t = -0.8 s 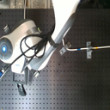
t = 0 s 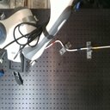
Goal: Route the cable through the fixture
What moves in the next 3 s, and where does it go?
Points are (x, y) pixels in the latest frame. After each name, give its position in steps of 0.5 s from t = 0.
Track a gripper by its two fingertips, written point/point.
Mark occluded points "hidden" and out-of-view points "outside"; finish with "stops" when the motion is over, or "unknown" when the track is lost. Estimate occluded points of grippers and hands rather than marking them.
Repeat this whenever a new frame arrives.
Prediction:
white cable with colored bands: (55, 42) (55, 42) (55, 40) (55, 39) (55, 39) (55, 38) (55, 38)
robot's right gripper: (25, 42)/(25, 41) (26, 43)/(26, 41) (28, 50)/(28, 49) (30, 52)/(29, 51) (27, 49)/(27, 47) (28, 48)/(28, 47) (30, 47)/(29, 46)

